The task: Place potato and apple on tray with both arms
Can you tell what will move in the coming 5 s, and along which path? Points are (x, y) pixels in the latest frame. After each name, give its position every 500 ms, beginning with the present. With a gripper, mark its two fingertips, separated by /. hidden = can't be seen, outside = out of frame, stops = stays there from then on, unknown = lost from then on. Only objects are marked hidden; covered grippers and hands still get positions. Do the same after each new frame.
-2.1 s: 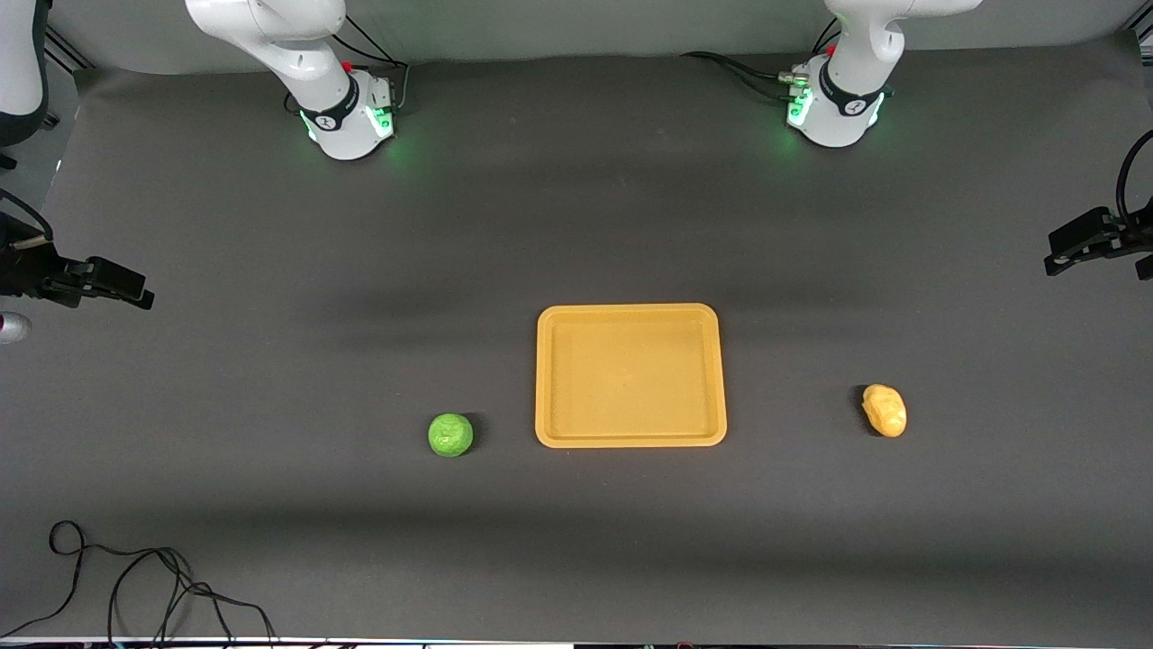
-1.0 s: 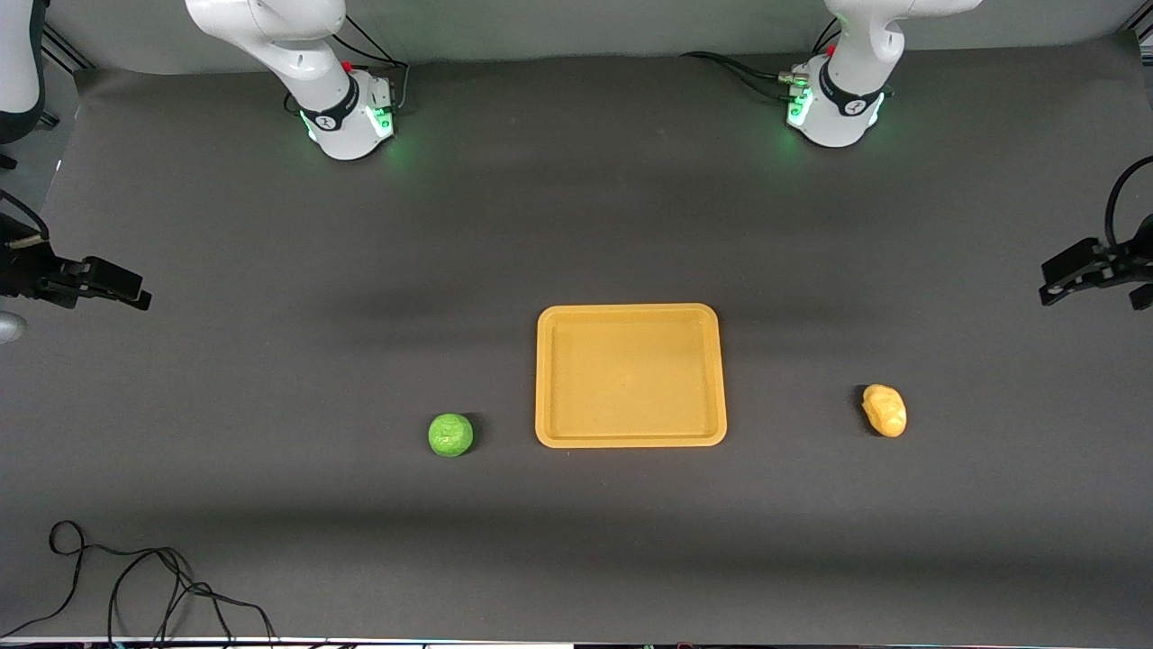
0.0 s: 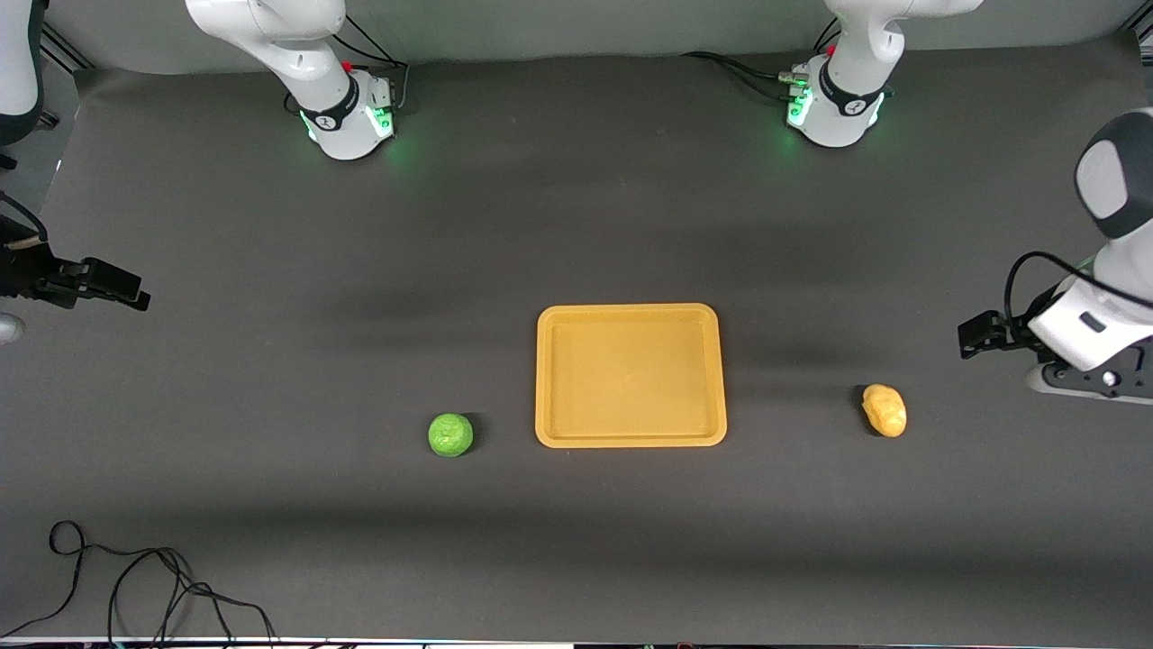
yellow potato: (885, 409) (885, 409) (885, 409) (885, 409) (892, 409) (792, 383) hidden hidden hidden hidden hidden
robot's left gripper: (967, 352)/(1038, 359) (945, 379)/(1006, 376) (889, 399)/(945, 399) (860, 405)/(909, 404) (879, 412)/(911, 410) (788, 396)/(821, 389) (685, 368)/(717, 365) (684, 374)/(715, 371) (678, 380)/(729, 373) (816, 364)/(879, 350) (929, 327)/(1000, 324)
robot's right gripper: (78, 302)/(144, 304) (78, 302)/(144, 304) (78, 302)/(144, 305) (78, 303)/(144, 305) (78, 303)/(144, 305) (77, 303)/(143, 306) (77, 303)/(143, 306) (98, 312)/(164, 311) (272, 356)/(339, 351) (361, 384)/(422, 379) (406, 423)/(458, 418)

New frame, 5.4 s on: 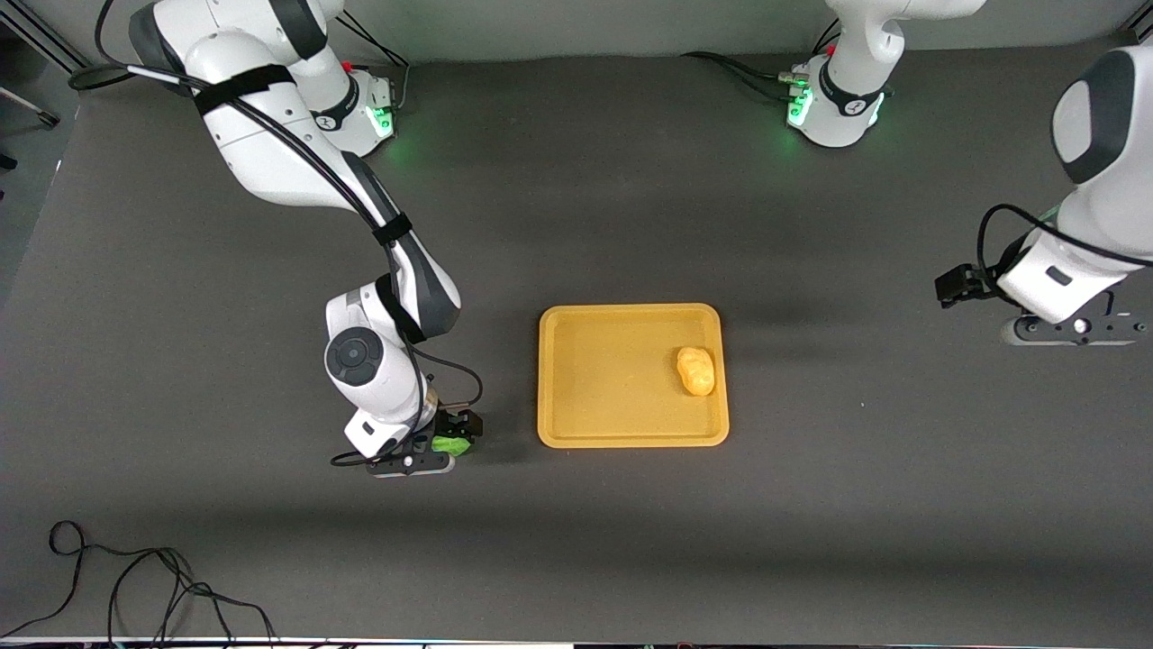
green apple: (450, 434) (450, 434) (437, 431) (484, 409) (585, 372) (618, 372) (620, 381) stops
robot's left gripper: (947, 301)/(1018, 299) (990, 264)/(1067, 259) (1000, 272)/(1077, 265) (1013, 283)/(1086, 276) (988, 286)/(1064, 283) (988, 282)/(1065, 282) (991, 281)/(1068, 283) (994, 285)/(1071, 287) (991, 288)/(1068, 290) stops
robot's right gripper: (420, 442)/(469, 439) (430, 442)/(471, 439) (418, 440)/(458, 437) (459, 407)/(504, 409) (581, 362)/(622, 369) (602, 377)/(639, 384) (598, 388)/(635, 395) (599, 386)/(639, 393) (574, 361)/(626, 375) (443, 340)/(507, 351) (250, 324)/(322, 323)

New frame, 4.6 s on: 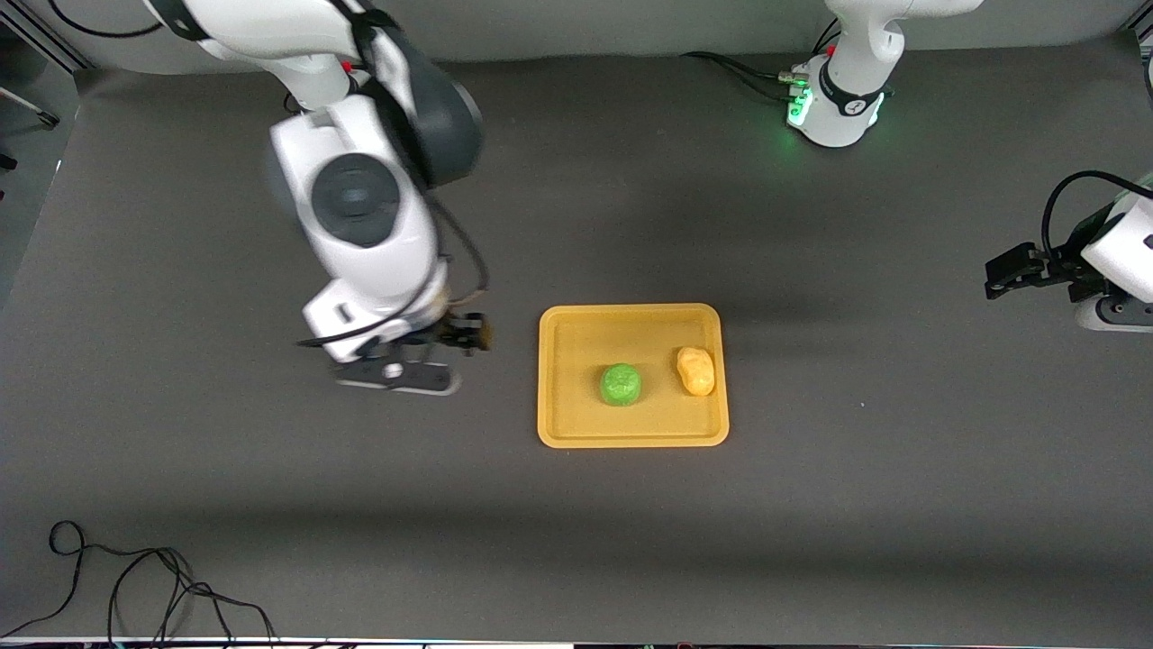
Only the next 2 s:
robot's right gripper: (403, 340)/(469, 349) (219, 317)/(290, 316) (110, 304)/(179, 302) (81, 297)/(151, 295) (89, 285)/(158, 283)

